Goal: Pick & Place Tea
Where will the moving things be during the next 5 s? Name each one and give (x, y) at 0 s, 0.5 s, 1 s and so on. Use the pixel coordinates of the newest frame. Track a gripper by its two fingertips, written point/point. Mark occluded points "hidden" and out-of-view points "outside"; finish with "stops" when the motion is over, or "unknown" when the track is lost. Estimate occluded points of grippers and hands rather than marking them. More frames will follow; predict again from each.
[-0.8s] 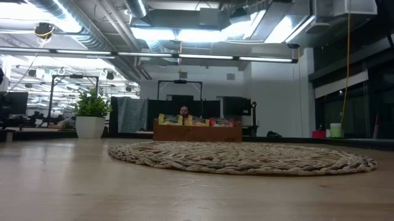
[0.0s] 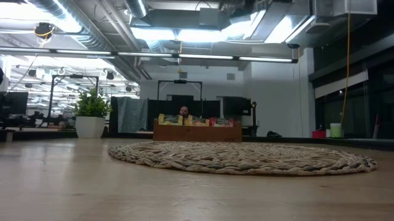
robot's left gripper: outside outside outside (143, 7)/(143, 6) (133, 18)/(133, 18) (123, 21)/(123, 21) (120, 18)/(120, 17) (119, 18)/(119, 17) (118, 20)/(118, 19) (110, 13)/(109, 12) (102, 17)/(102, 16)
robot's right gripper: outside (233, 14)/(233, 15) (263, 21)/(263, 23) (281, 36)/(280, 38) (293, 42)/(292, 44) (300, 48)/(299, 49) (312, 49)/(310, 50) (320, 47)/(319, 48) (324, 47)/(322, 48) (328, 46)/(326, 47) (328, 47)/(326, 48)

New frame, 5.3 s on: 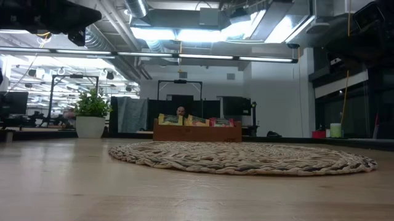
robot's left gripper: (102, 16)/(101, 16) (103, 14)/(102, 14) (105, 37)/(105, 36) (104, 46)/(104, 46) stops
robot's right gripper: (328, 47)/(326, 48) (328, 46)/(326, 47) (327, 46)/(325, 47) (327, 47)/(325, 48) (329, 65)/(327, 66) (318, 52)/(317, 53) (322, 51)/(320, 53) stops

